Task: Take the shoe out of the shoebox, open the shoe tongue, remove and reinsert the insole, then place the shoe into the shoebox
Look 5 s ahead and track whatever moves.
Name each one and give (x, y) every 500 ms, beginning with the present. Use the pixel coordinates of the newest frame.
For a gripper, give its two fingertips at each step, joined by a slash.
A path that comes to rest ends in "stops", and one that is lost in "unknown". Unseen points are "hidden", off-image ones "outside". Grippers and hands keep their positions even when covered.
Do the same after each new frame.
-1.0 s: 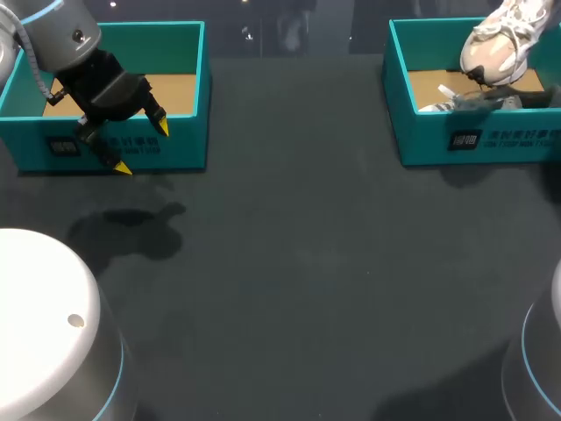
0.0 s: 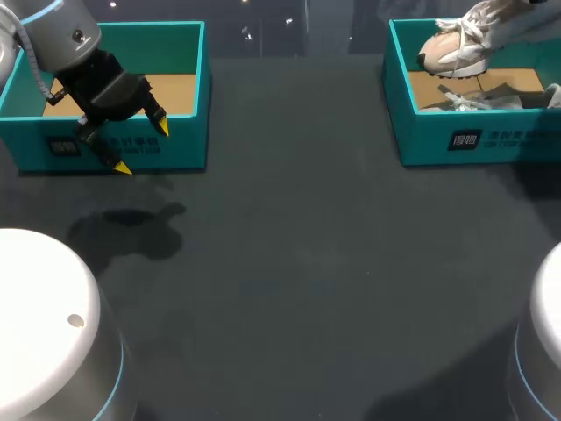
white and beige sneaker: (498, 32) (495, 28) (493, 32) (491, 37) (485, 45) (480, 54) (477, 61) (476, 67) (475, 72) stops
robot's right gripper: outside outside outside (555, 26)/outside (548, 33)/(556, 30) (538, 43)/(546, 40) (533, 51)/(541, 48) (528, 61)/(535, 59) (527, 68)/(534, 66) (524, 68)/(532, 65) (516, 71)/(534, 65)

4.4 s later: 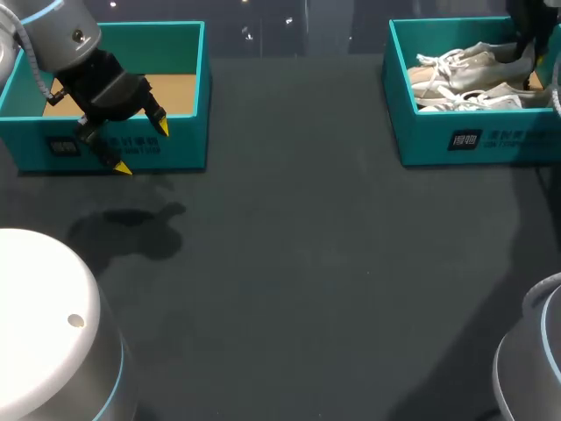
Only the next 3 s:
robot's left gripper: (162, 138)/(130, 172) (162, 138)/(130, 172) (162, 138)/(130, 172) (162, 138)/(130, 172) (159, 115)/(134, 153) (113, 87)/(109, 125) (101, 87)/(119, 118)
robot's right gripper: (525, 68)/(532, 66) (518, 70)/(533, 66) (509, 70)/(543, 60) (507, 46)/(546, 34) (506, 30)/(546, 18) (505, 35)/(548, 23) (507, 39)/(552, 29)

